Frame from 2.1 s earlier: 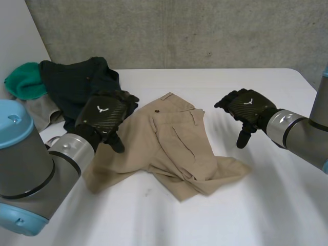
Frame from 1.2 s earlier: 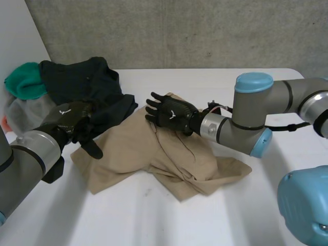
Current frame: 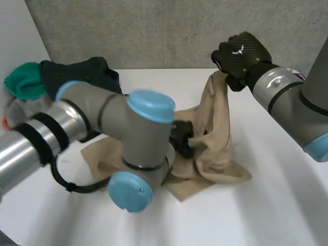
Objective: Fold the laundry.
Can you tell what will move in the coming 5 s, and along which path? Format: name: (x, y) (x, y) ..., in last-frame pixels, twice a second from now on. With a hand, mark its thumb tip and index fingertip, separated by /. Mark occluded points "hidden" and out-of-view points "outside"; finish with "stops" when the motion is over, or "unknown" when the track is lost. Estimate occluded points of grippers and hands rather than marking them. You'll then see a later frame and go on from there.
khaki shorts: (177, 146) (156, 141) (158, 136) (161, 133) (162, 123) (158, 89) (156, 62) (117, 100) (117, 101) (120, 101) (117, 98)
left gloved robot hand: (190, 155)/(191, 128) (132, 128)/(146, 103) (86, 114)/(102, 82) (138, 174)/(136, 127) (130, 130)/(134, 103) (92, 62)/(105, 43) (108, 23)/(120, 16) (126, 123)/(142, 97) (106, 132)/(119, 99) (115, 147)/(119, 115) (103, 124)/(108, 101)
right gloved robot hand: (232, 85)/(219, 69) (223, 142)/(211, 124) (226, 118)/(218, 99) (223, 101)/(216, 84) (244, 86)/(239, 69) (270, 46)/(264, 29) (264, 46)/(260, 26) (238, 125)/(229, 95) (221, 134)/(209, 100) (222, 138)/(210, 104) (197, 130)/(186, 92)

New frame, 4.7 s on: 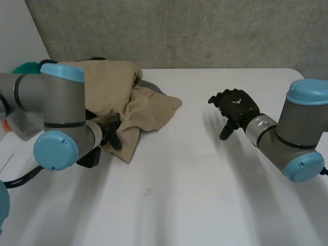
khaki shorts: (120, 101) (115, 96) (111, 95) (121, 87) (144, 73) (158, 71) (172, 69) (183, 108) (191, 123) stops
left gloved robot hand: (118, 147)/(119, 120) (93, 109)/(100, 89) (85, 90)/(93, 71) (70, 69)/(77, 49) (50, 50)/(55, 30) outside outside outside (111, 89)/(116, 42) (137, 179)/(150, 147) (145, 167)/(156, 139)
right gloved robot hand: (222, 137)/(209, 101) (179, 125)/(170, 86) (167, 132)/(161, 98) (196, 103)/(192, 79) (243, 49)/(241, 34) outside outside (265, 49)/(262, 21) (267, 93)/(259, 53) (270, 153)/(256, 135) (264, 149)/(256, 139)

